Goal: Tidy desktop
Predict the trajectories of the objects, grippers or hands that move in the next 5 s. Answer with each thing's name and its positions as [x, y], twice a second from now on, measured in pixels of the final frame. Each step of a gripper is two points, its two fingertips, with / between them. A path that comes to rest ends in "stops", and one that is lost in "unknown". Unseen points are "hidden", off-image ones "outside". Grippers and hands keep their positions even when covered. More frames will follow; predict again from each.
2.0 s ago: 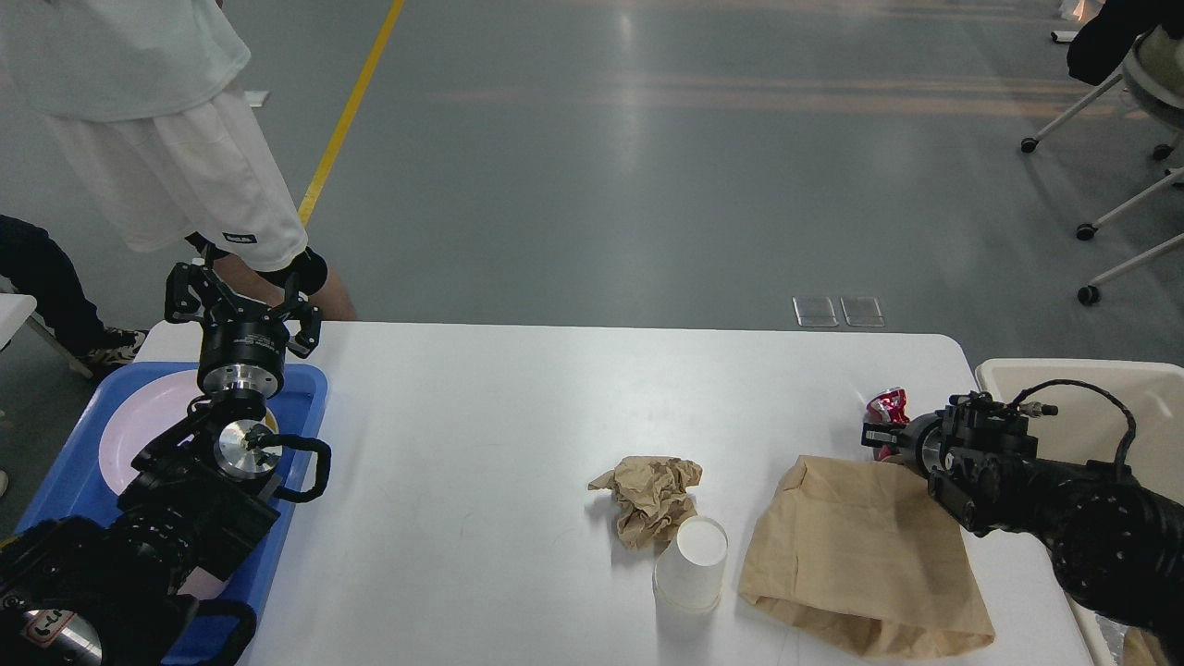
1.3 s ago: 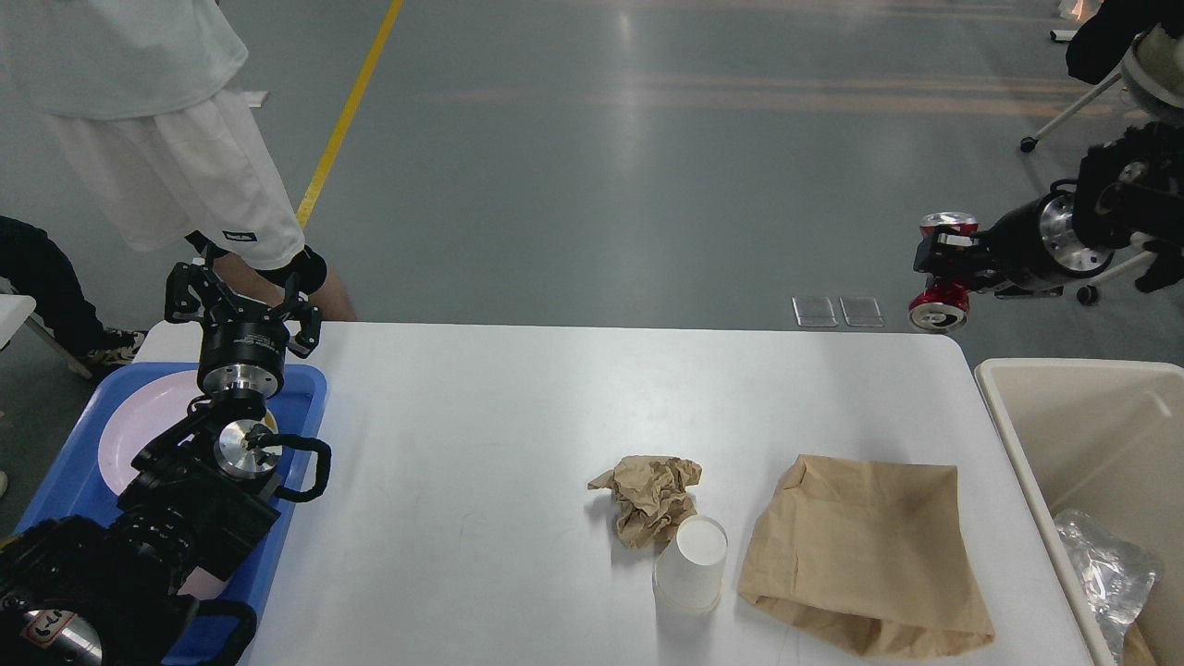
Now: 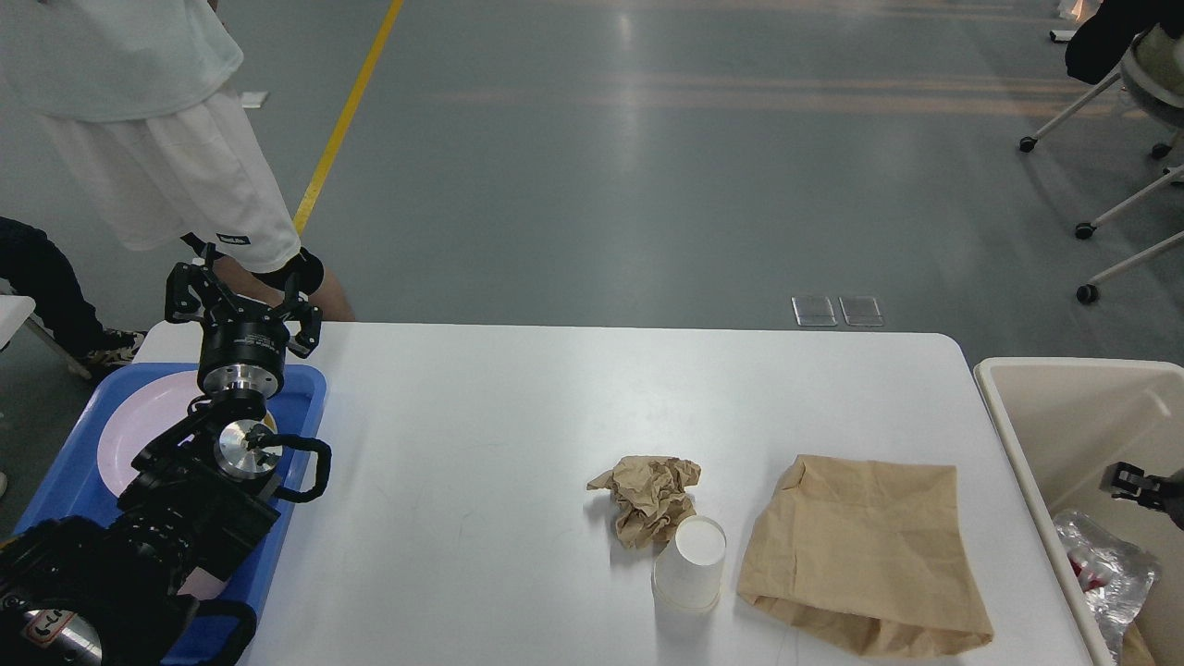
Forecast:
flat brown paper bag: [866, 555] [866, 555] [867, 556] [875, 559] [884, 556] [905, 461] [1010, 319] [1134, 394] [1127, 594] stops
robot's right gripper: [1111, 487]/outside [1000, 388]/[1078, 414] [915, 433]/[995, 441] [907, 521]/[980, 522] [929, 535]/[929, 535] [927, 439]/[927, 439] [1064, 249]/[1064, 249] outside outside [899, 386]/[971, 412] [758, 485]/[840, 472]

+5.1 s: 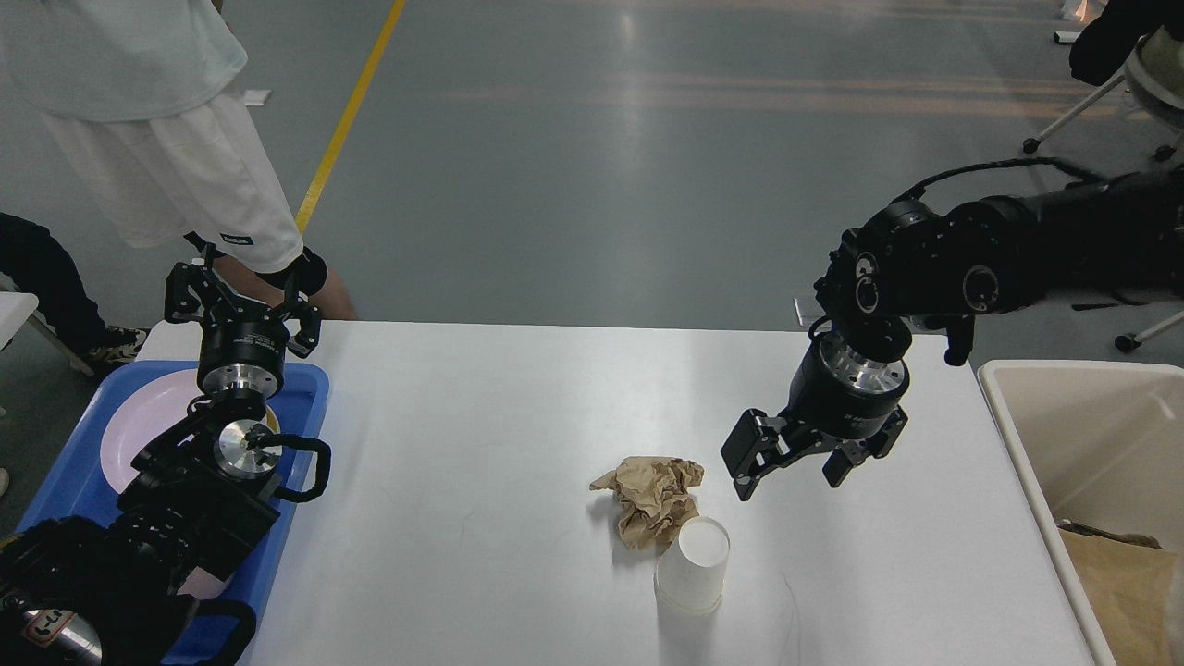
white paper cup: [690, 566] [681, 564] [684, 570] [712, 547] [806, 423] [982, 388] [1138, 461] [1160, 544] [1177, 611] [1177, 611] hidden
robot's right gripper: [740, 498]/[822, 484] [639, 553]/[713, 551] [660, 552]/[726, 549] [701, 576]/[701, 576] [793, 435]/[793, 435] [1003, 336]/[1003, 336] [1115, 436]/outside [1013, 410]/[1088, 444] [741, 394]/[815, 405] [614, 461]/[686, 457] [607, 485]/[674, 488]

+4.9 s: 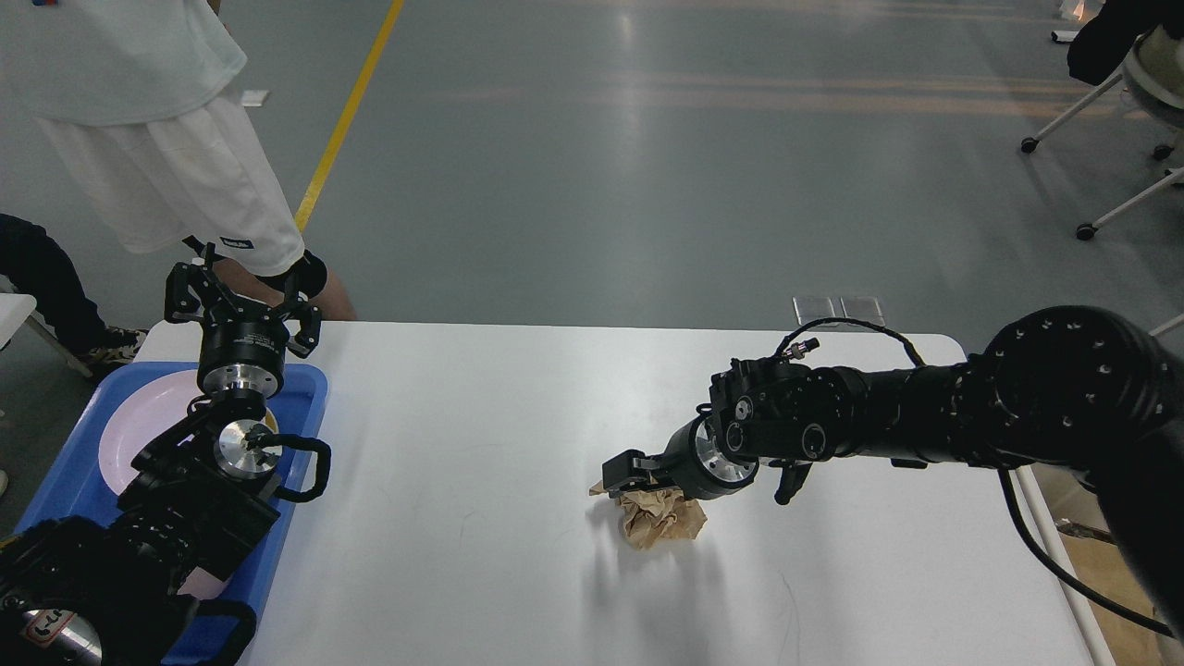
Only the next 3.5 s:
crumpled brown paper ball: [653, 501] [638, 500] [649, 492] [745, 380] [906, 397] [1069, 488] hidden hidden
robot's right gripper: [610, 489]/[679, 491] [628, 500]/[639, 501] [649, 509]/[649, 509] [751, 387]/[751, 387] [1016, 347]/[1016, 347] [1119, 445]/outside [1090, 359]/[1114, 427] [1046, 226]/[1004, 290]

